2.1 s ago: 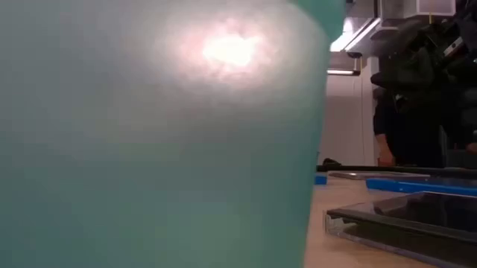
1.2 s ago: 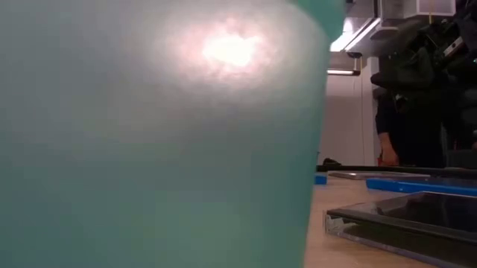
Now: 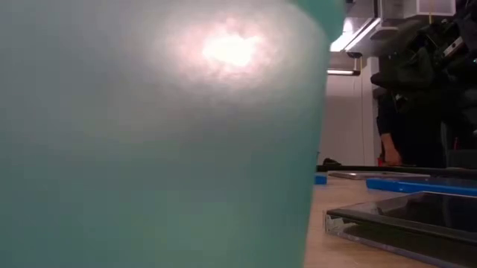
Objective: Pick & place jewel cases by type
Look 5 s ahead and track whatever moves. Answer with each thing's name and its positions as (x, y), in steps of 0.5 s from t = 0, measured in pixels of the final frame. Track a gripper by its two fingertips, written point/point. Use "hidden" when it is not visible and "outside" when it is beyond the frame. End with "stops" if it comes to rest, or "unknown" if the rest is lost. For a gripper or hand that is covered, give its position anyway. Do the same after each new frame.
robot's left gripper: (132, 88)/(132, 88) (132, 88)/(132, 88) (134, 89)/(134, 88) (139, 67)/(139, 67) (147, 23)/(147, 22) outside (231, 25)/(231, 25) (236, 68)/(236, 68) (233, 106)/(233, 106) (228, 133)/(228, 133) (226, 136)/(230, 133)
robot's right gripper: (372, 81)/(371, 82) (372, 80)/(371, 81) (371, 76)/(371, 77) (371, 62)/(370, 63) (356, 27)/(356, 29) (338, 24)/(338, 25) (347, 48)/(347, 48) (347, 95)/(347, 96) (339, 136)/(339, 136) (332, 171)/(332, 171) (324, 171)/(324, 171)

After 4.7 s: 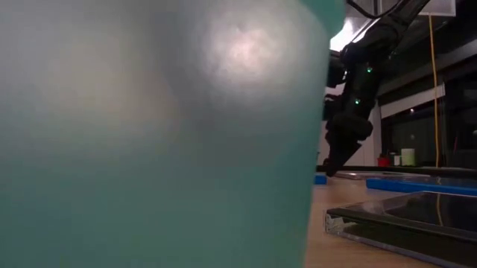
blue plastic disc case: (286, 179) (286, 179) (286, 179) (287, 179) (287, 179) (288, 179) (288, 179) (288, 177) (287, 171) (286, 167) hidden
robot's left gripper: (228, 135)/(228, 135) (229, 136)/(236, 129) (232, 156)/(246, 146) (235, 163)/(250, 153) (239, 175)/(255, 166) (245, 175)/(260, 164) (249, 170)/(264, 160) (250, 160)/(264, 149) (253, 145)/(267, 133) (269, 122)/(281, 108) (270, 126)/(282, 112)
robot's right gripper: (330, 174)/(330, 174) (324, 171)/(324, 171) (327, 173)/(327, 173) (326, 175)/(326, 175) (324, 182)/(324, 182) (322, 180)/(322, 180) (322, 182)/(322, 182) (321, 183)/(321, 183) (320, 183)/(320, 183) (315, 182)/(315, 182) (312, 181)/(312, 181)

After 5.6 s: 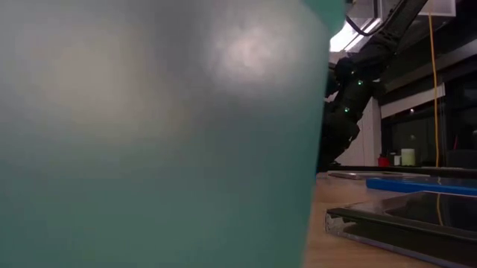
robot's left gripper: (272, 124)/(275, 121) (268, 122)/(271, 120) (263, 104)/(265, 101) (250, 51)/(251, 49) (245, 28)/(246, 26) (249, 9)/(250, 7) outside outside outside outside outside
robot's right gripper: (313, 181)/(313, 181) (325, 167)/(325, 167) (324, 124)/(324, 124) (319, 101)/(319, 101) (322, 57)/(322, 57) (322, 44)/(322, 44) stops

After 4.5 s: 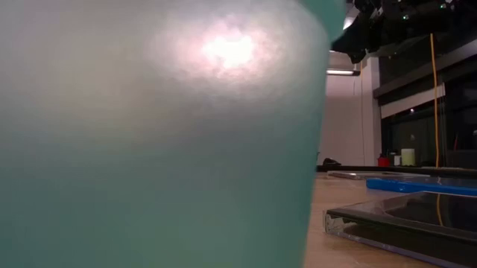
robot's left gripper: outside outside outside outside (229, 21)/(230, 18) (232, 25)/(234, 22) outside outside outside outside outside
robot's right gripper: (322, 46)/(322, 46) (322, 47)/(322, 47) (321, 50)/(321, 50) (318, 59)/(318, 59) (318, 58)/(318, 58) (318, 58)/(318, 58) (318, 57)/(317, 57) (317, 42)/(317, 42) (316, 35)/(316, 35) stops

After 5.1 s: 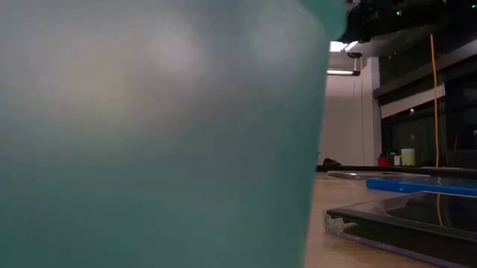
blue plastic disc case: hidden (52, 130) (74, 174) (84, 200) (106, 239) (143, 255) (149, 255) stops
robot's left gripper: outside (115, 44)/(121, 38) (126, 78)/(132, 72) (122, 92)/(132, 83) (97, 94)/(140, 57) (29, 72)/(77, 40) (97, 61)/(127, 47) (113, 65)/(136, 60) (99, 113)/(118, 110) (107, 145)/(108, 145) (128, 164)/(128, 164)
robot's right gripper: (316, 36)/(316, 36) (316, 36)/(316, 36) (316, 37)/(316, 37) (316, 38)/(316, 38) (317, 42)/(317, 42) (317, 42)/(317, 42) (314, 54)/(314, 54) (303, 72)/(303, 72) (299, 73)/(299, 73) (298, 76)/(298, 76) (294, 103)/(294, 103)

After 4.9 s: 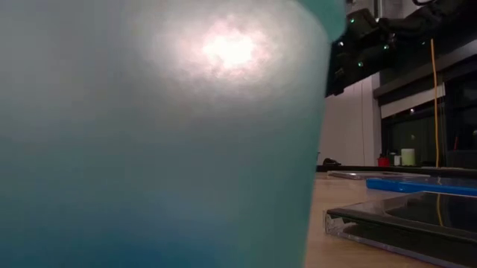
robot's left gripper: (123, 159)/(123, 159) (149, 173)/(149, 173) (177, 168)/(177, 168) (203, 166)/(203, 166) (180, 151)/(180, 151) (163, 160)/(163, 160) (174, 178)/(174, 178) (192, 175)/(192, 175) (190, 176)/(190, 176) (210, 176)/(210, 176) (233, 173)/(233, 172)
robot's right gripper: (294, 98)/(294, 98) (298, 112)/(298, 112) (314, 135)/(314, 135) (319, 157)/(319, 157) (316, 155)/(316, 155) (314, 156)/(314, 156) (314, 156)/(314, 156) (315, 157)/(315, 157) (318, 169)/(318, 169) (311, 173)/(311, 173) (313, 174)/(313, 174)

